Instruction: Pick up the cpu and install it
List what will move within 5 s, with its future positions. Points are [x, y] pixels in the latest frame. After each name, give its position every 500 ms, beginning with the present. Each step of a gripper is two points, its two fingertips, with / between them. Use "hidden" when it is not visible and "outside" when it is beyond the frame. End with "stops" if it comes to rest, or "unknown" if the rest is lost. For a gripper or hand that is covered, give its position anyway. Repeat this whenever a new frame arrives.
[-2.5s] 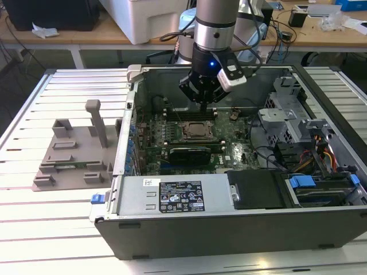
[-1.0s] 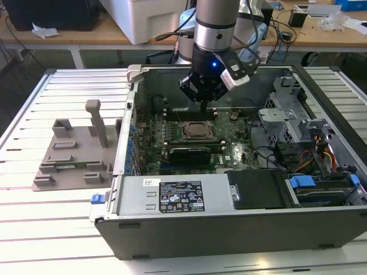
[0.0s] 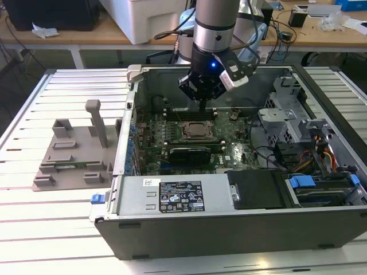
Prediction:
black robot gripper: [201, 112]/[204, 111] [201, 110]/[203, 109] [200, 108]/[203, 108] [198, 108]/[200, 108] [195, 108]/[197, 108] [191, 109]/[193, 108] [186, 109]/[188, 108] [181, 108]/[183, 107] [175, 107]/[178, 107] [170, 107]/[172, 106] [167, 107]/[169, 106]

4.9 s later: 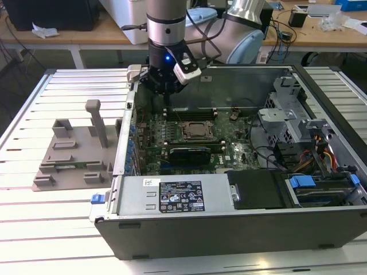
thin metal CPU socket lever: [178, 115] [182, 115] [186, 116] [190, 116] [194, 116] stops
black robot gripper: [166, 107]/[168, 106] [170, 107]/[172, 106] [174, 107]/[176, 107] [178, 107]/[180, 107] [182, 108]/[184, 107] [184, 109]/[186, 108] [186, 110]/[189, 109] [189, 111]/[191, 111] [191, 112]/[194, 112] [194, 114]/[196, 113] [196, 115]/[199, 115]

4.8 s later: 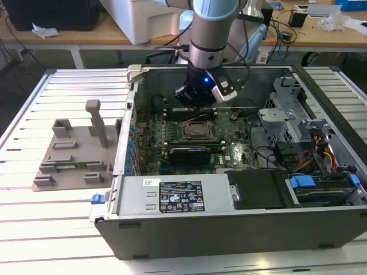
black robot gripper: [196, 115]/[198, 114] [197, 117]/[199, 116] [199, 119]/[201, 118] [200, 120]/[202, 120] [200, 121]/[202, 120] [200, 122]/[203, 121] [201, 124]/[203, 123] [201, 124]/[203, 123] [201, 123]/[204, 122] [200, 122]/[203, 122] [195, 123]/[198, 122]

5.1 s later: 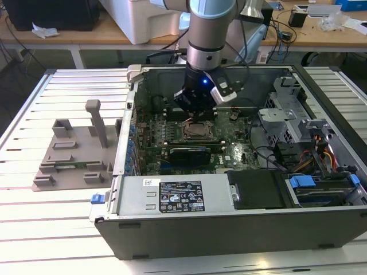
black robot gripper: [194, 123]/[197, 122] [188, 121]/[190, 120] [186, 118]/[188, 117] [187, 115]/[190, 115] [193, 115]/[195, 115] [198, 116]/[201, 116] [201, 118]/[203, 117] [202, 119]/[204, 119] [202, 120]/[205, 120] stops

